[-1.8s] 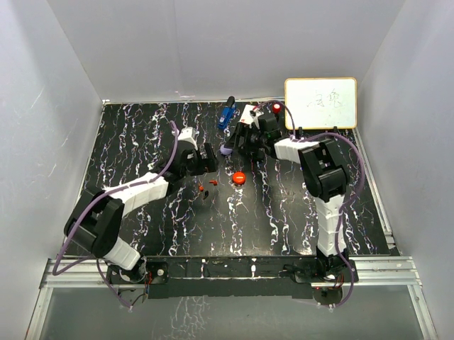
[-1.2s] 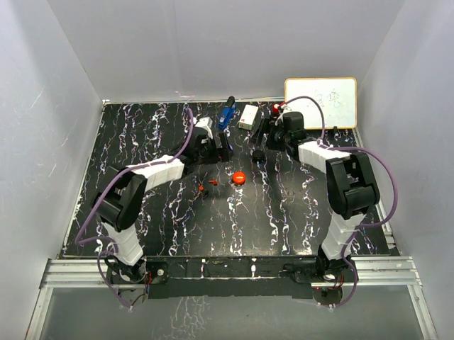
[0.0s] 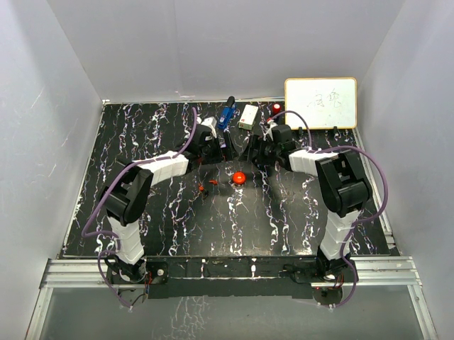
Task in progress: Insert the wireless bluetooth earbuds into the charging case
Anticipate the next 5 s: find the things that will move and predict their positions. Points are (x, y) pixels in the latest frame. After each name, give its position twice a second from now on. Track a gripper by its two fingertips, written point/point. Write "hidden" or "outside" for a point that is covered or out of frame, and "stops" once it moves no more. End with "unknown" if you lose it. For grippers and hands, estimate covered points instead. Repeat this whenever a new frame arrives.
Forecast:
black charging case: (258, 155) hidden hidden hidden hidden hidden hidden (236, 160) (233, 158) stops
robot's left gripper: (220, 157)/(239, 154) (215, 157)/(234, 153) (210, 157)/(228, 152) (207, 158)/(225, 153) (206, 158)/(224, 153) (206, 158)/(223, 152) (206, 153)/(219, 148) (214, 153)/(222, 150) (221, 152)/(227, 150) (228, 158)/(232, 156) (228, 156)/(232, 155)
robot's right gripper: (240, 158)/(254, 161) (249, 159)/(265, 159) (243, 157)/(259, 155) (246, 157)/(257, 155) (247, 156)/(258, 153) (247, 155)/(256, 153) (238, 156)/(246, 151) (231, 161)/(236, 153) (228, 161)/(232, 153) stops

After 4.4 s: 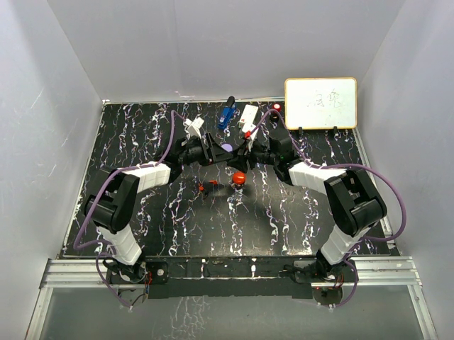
robot's left gripper: (227, 158)/(232, 156) (228, 157)/(232, 155) (229, 156)/(233, 155) (232, 154)/(233, 154) (227, 153)/(228, 153) (226, 150)/(228, 150) (231, 150)/(232, 149) (233, 151)/(234, 150) stops
robot's right gripper: (228, 161)/(231, 152) (227, 160)/(231, 152) (227, 160)/(230, 151) (227, 159)/(231, 151) (236, 162)/(246, 149) (240, 150)/(254, 138) (232, 157)/(246, 143) (226, 160)/(239, 146) (228, 157)/(238, 146) stops

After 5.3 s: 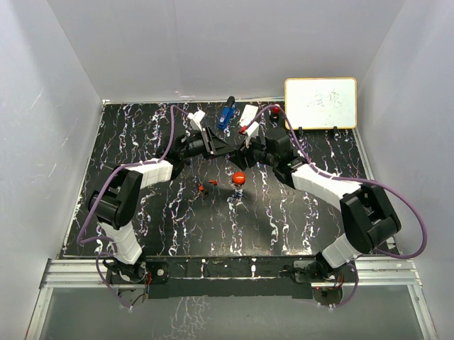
black charging case: (233, 151) (231, 149) (229, 147) (228, 146) (229, 146) (221, 147) (206, 147) (191, 148) stops
robot's left gripper: (235, 150)/(236, 149) (235, 150)/(236, 149) (227, 144)/(228, 143) (226, 144)/(227, 143) (227, 144)/(228, 143) (227, 146)/(228, 145) (213, 142)/(213, 141) (189, 144)/(189, 142) (186, 146)/(187, 144) stops
robot's right gripper: (230, 157)/(236, 149) (228, 158)/(238, 146) (242, 152)/(258, 139) (236, 147)/(253, 141) (234, 149)/(250, 144) (232, 151)/(249, 147) (231, 156)/(248, 151) (208, 171)/(222, 163) (205, 183)/(215, 175) (205, 187)/(212, 182) (205, 194)/(211, 189)

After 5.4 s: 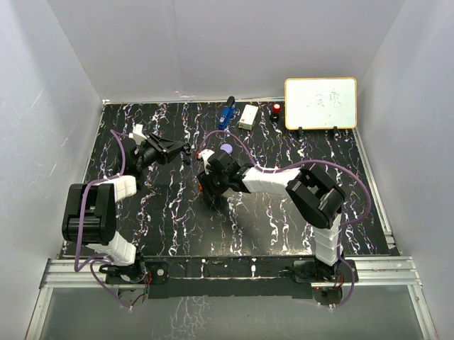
black charging case: (187, 149) (187, 150) (187, 150) (187, 150) (191, 149) (201, 144) (209, 144) (214, 144) stops
robot's left gripper: (185, 146)/(185, 144) (184, 147)/(184, 145) (184, 147)/(184, 145) (184, 147)/(184, 145) (186, 148)/(186, 145) (201, 142)/(201, 140) (211, 141)/(211, 138) (212, 143)/(213, 140) stops
robot's right gripper: (204, 195)/(210, 190) (203, 194)/(207, 190) (203, 194)/(206, 191) (204, 192)/(205, 191) (205, 172)/(207, 170) (221, 141)/(222, 140) (221, 132)/(222, 130) (216, 135)/(218, 133) stops

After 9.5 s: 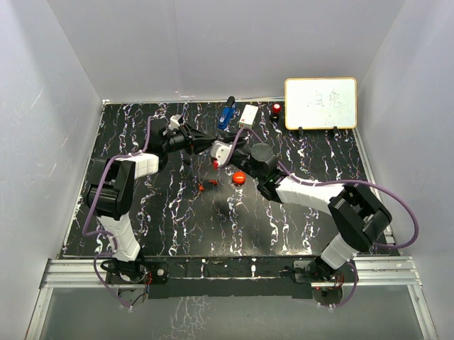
black charging case: (218, 142) (217, 144) (197, 144) (177, 143) (166, 145) (164, 146) stops
robot's left gripper: (216, 142)/(216, 139) (216, 142)/(216, 139) (184, 138)/(184, 136) (168, 141)/(167, 139) (165, 143)/(164, 141) (161, 143)/(161, 140) stops
robot's right gripper: (212, 141)/(217, 131) (221, 131)/(231, 120) (210, 134)/(219, 128) (195, 165)/(202, 161) (189, 165)/(195, 162) (186, 165)/(192, 163) (184, 163)/(190, 161) (184, 161)/(189, 159) (185, 161)/(188, 159) (187, 160)/(188, 159) (194, 161)/(196, 160)

